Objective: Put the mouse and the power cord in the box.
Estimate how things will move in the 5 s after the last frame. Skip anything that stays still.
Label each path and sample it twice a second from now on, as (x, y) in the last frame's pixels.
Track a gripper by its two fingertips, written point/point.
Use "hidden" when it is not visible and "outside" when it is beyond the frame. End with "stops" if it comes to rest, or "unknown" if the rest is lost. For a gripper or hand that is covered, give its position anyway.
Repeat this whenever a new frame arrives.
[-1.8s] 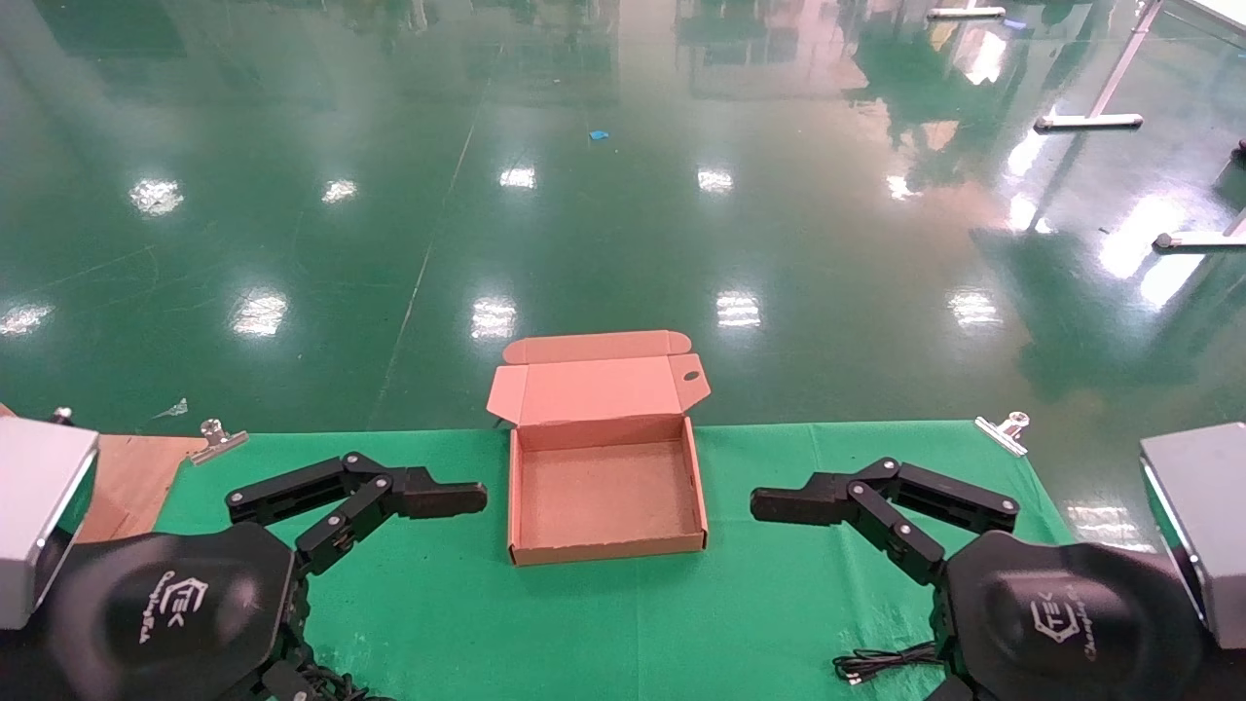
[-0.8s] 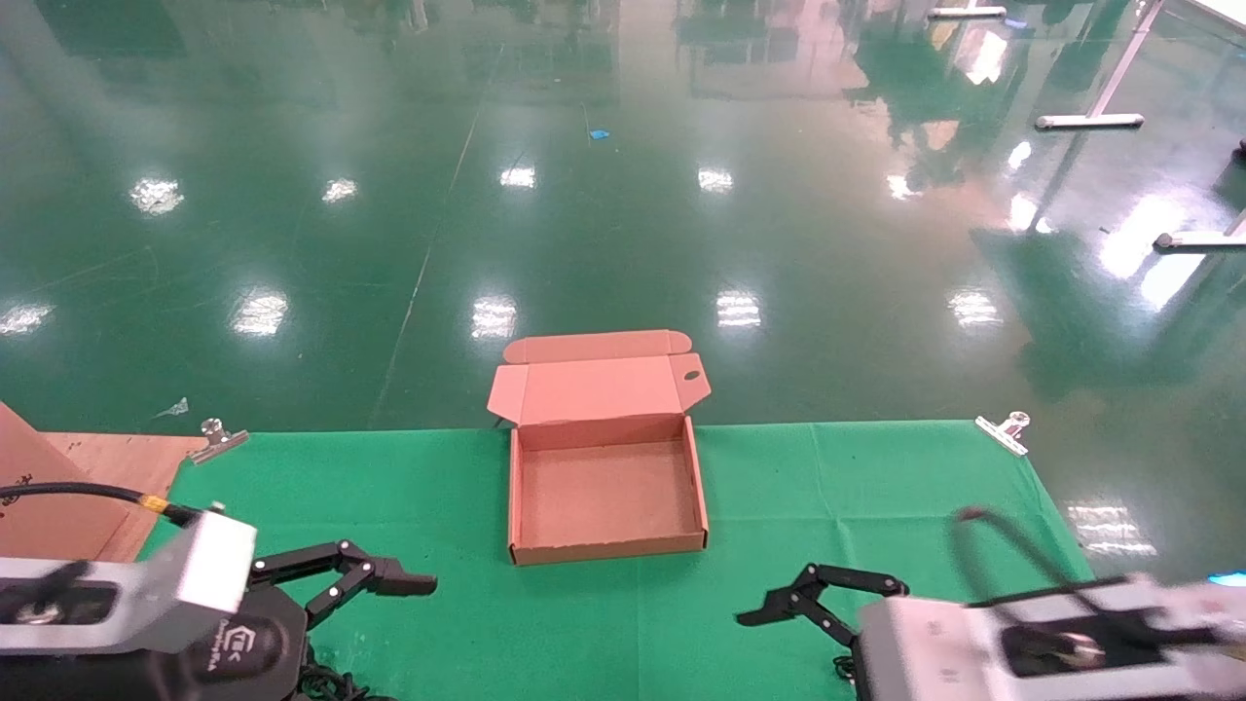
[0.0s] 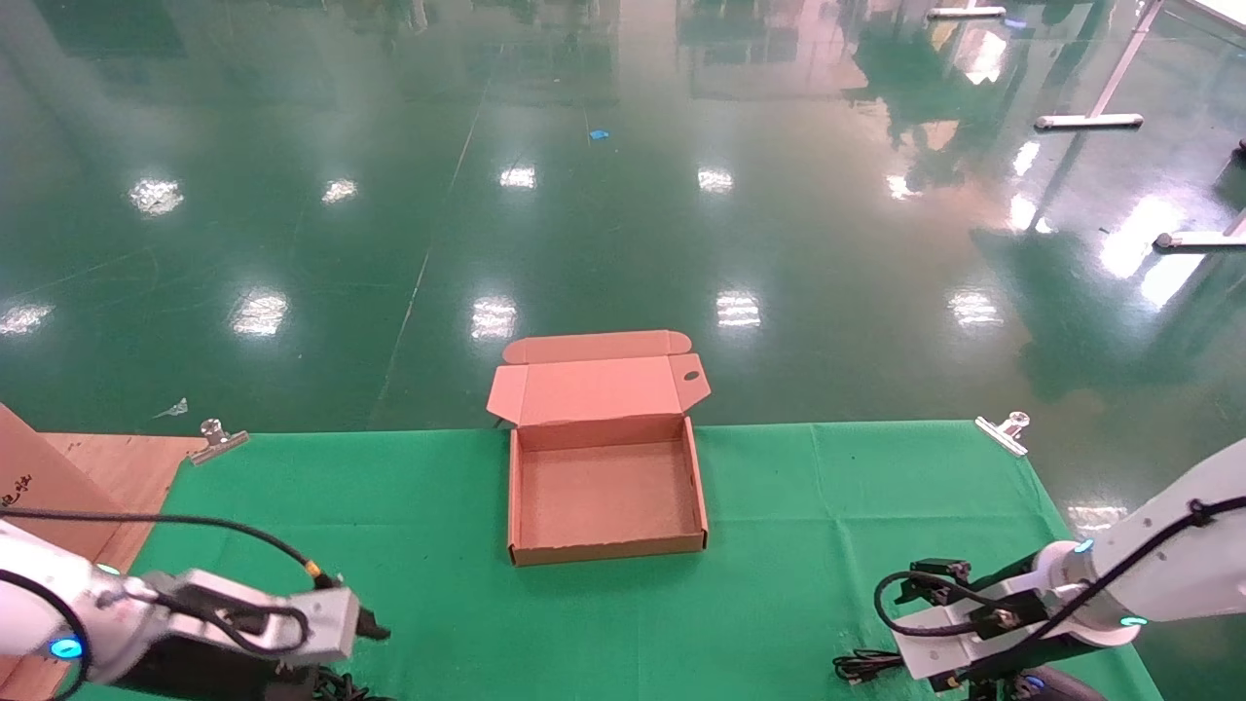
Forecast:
black wired mouse: (1055, 687) (1055, 687) (1055, 687) (1055, 687) (1055, 687) (1052, 685) (993, 616) (898, 504) (804, 414) (760, 393) (792, 425)
bundled black power cord: (335, 697) (335, 697) (335, 697) (335, 697) (335, 697) (354, 694) (384, 624) (414, 513) (450, 415) (505, 352) (574, 313)
robot's left gripper: outside/(385, 644) outside/(375, 641) outside/(364, 657) outside/(364, 666) outside/(360, 680) outside/(360, 695) outside/(364, 695) (382, 587)/(389, 566) (438, 418)/(443, 397) (491, 369)/(495, 349) (565, 348)/(564, 332)
robot's right gripper: outside/(899, 630) (907, 699)/(874, 620) (901, 699)/(869, 619) (901, 699)/(870, 624) (893, 694)/(870, 638) (889, 673)/(880, 650) (879, 636)/(877, 629) (831, 505)/(829, 498) (754, 378)/(752, 371) (725, 369)/(723, 363) (764, 400)/(762, 394)

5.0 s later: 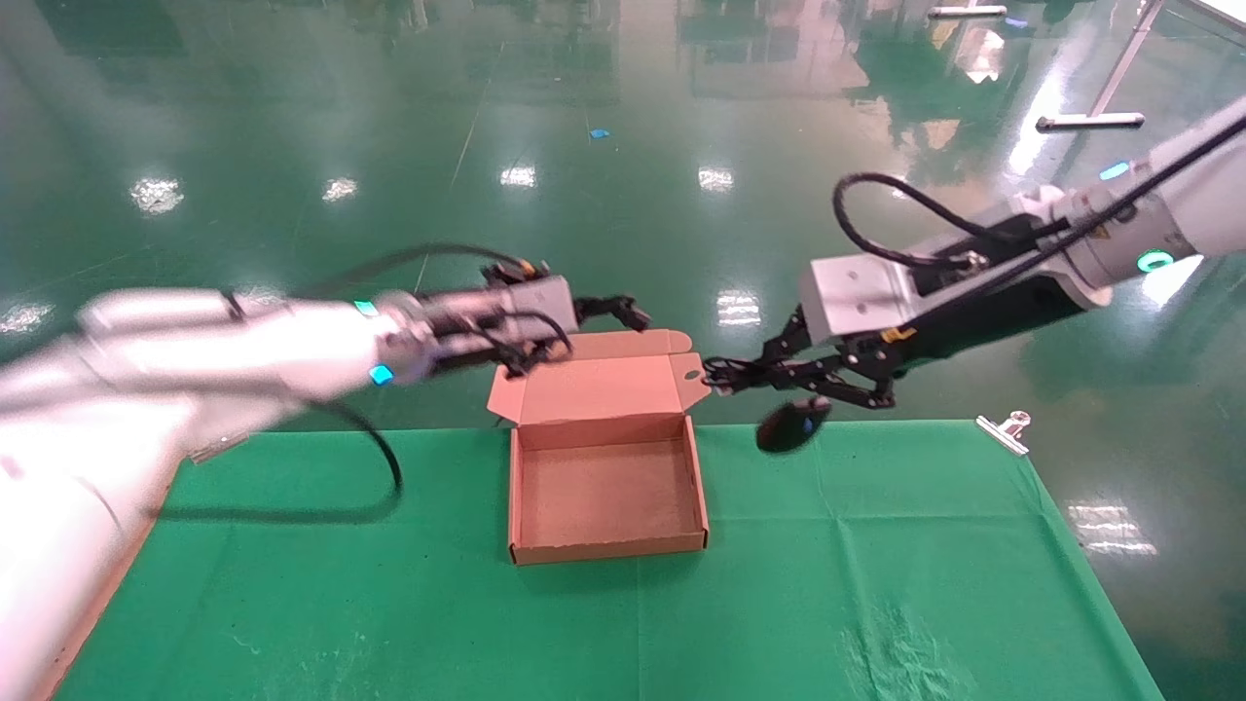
black wired mouse: (792, 425) (826, 483) (847, 518) (802, 492) (720, 477) (658, 487) (631, 516) stops
bundled black power cord: (574, 313) (601, 393) (619, 446) (631, 480) stops
robot's left gripper: (565, 348)/(564, 332) (602, 440)/(601, 424) (610, 448)/(609, 430) (599, 425)/(592, 390) (527, 407)/(508, 343) (414, 429)/(390, 351) (389, 443)/(364, 365) (389, 443)/(364, 365) (388, 443)/(363, 366) (397, 445)/(371, 366) (440, 456)/(411, 372)
robot's right gripper: (764, 400)/(762, 394) (790, 440)/(789, 433) (784, 451)/(782, 445) (747, 437)/(745, 430) (646, 416)/(644, 410) (561, 439)/(560, 433) (593, 499)/(592, 493) (625, 474)/(624, 469) (618, 474)/(617, 467) (619, 496)/(618, 472) (606, 568)/(617, 511)

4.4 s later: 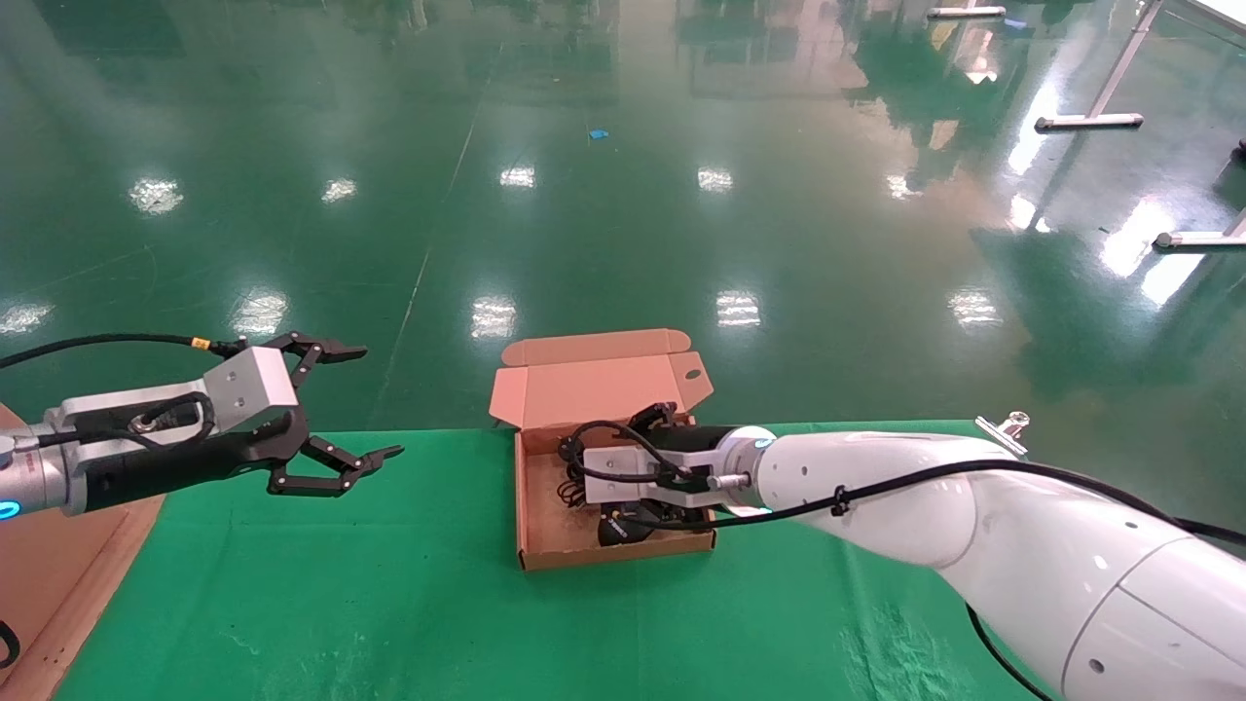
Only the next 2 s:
robot's left gripper: (392, 444)/(367, 366) (432, 453)/(403, 370) (466, 477)/(438, 383) (479, 534)/(458, 417) unknown
robot's right gripper: (619, 486)/(618, 467) (609, 555)/(617, 506) (600, 595)/(625, 518) (631, 606)/(660, 508) unknown

